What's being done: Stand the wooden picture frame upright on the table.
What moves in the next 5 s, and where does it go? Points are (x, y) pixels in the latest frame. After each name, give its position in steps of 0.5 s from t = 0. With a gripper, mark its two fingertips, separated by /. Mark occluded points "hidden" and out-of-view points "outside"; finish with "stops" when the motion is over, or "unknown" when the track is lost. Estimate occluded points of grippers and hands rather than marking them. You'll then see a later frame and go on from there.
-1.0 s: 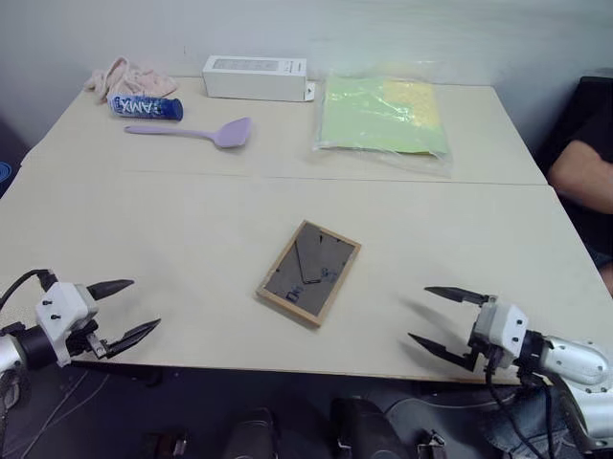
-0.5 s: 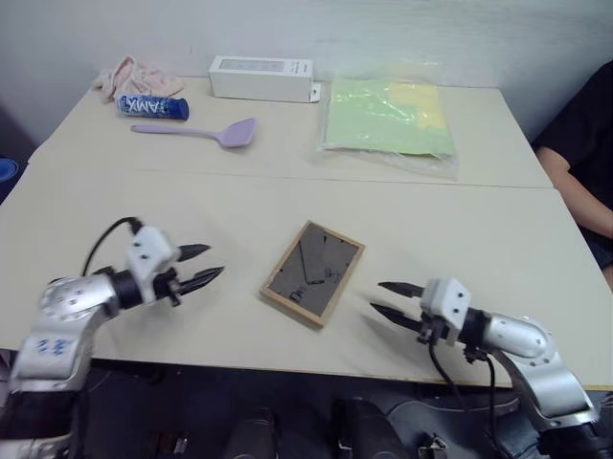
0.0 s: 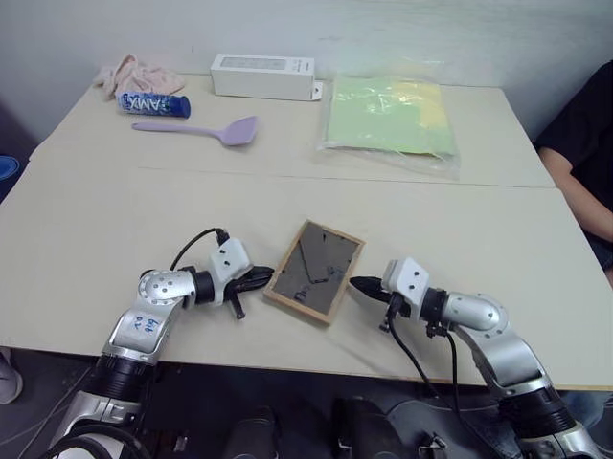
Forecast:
wooden picture frame: (314, 272) (317, 271) (317, 269) (316, 266) (318, 262) (321, 254) (319, 252) (317, 255) (315, 257) (322, 247) (359, 193)
left gripper: (274, 271)/(272, 276) (267, 281)/(273, 290) (278, 290)/(286, 291) (308, 298)/(314, 289) (307, 296)/(312, 290) (306, 296)/(310, 292) (306, 293)/(310, 289) (303, 289)/(308, 285) (301, 286)/(305, 281) (286, 276)/(293, 273) (219, 240)/(240, 250)
right gripper: (350, 279)/(351, 282) (357, 274)/(358, 277) (357, 283)/(358, 287) (351, 291)/(351, 295) (362, 294)/(362, 296) (347, 229)/(333, 258) (335, 251)/(317, 287) (336, 248)/(329, 279) (334, 243)/(333, 267) (338, 234)/(339, 253) (368, 209)/(357, 222)

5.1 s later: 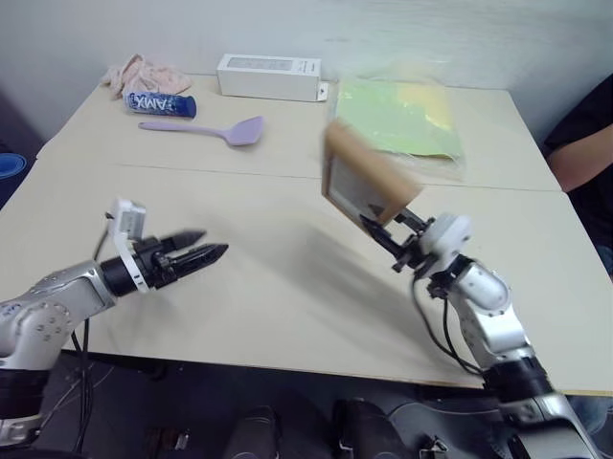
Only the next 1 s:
wooden picture frame: (367, 182) (362, 225) (365, 227)
left gripper: (206, 232)/(229, 246) (245, 217)/(262, 255) (232, 232)/(248, 268)
right gripper: (374, 204)/(360, 216) (367, 245)/(358, 251) (377, 252)/(362, 272)

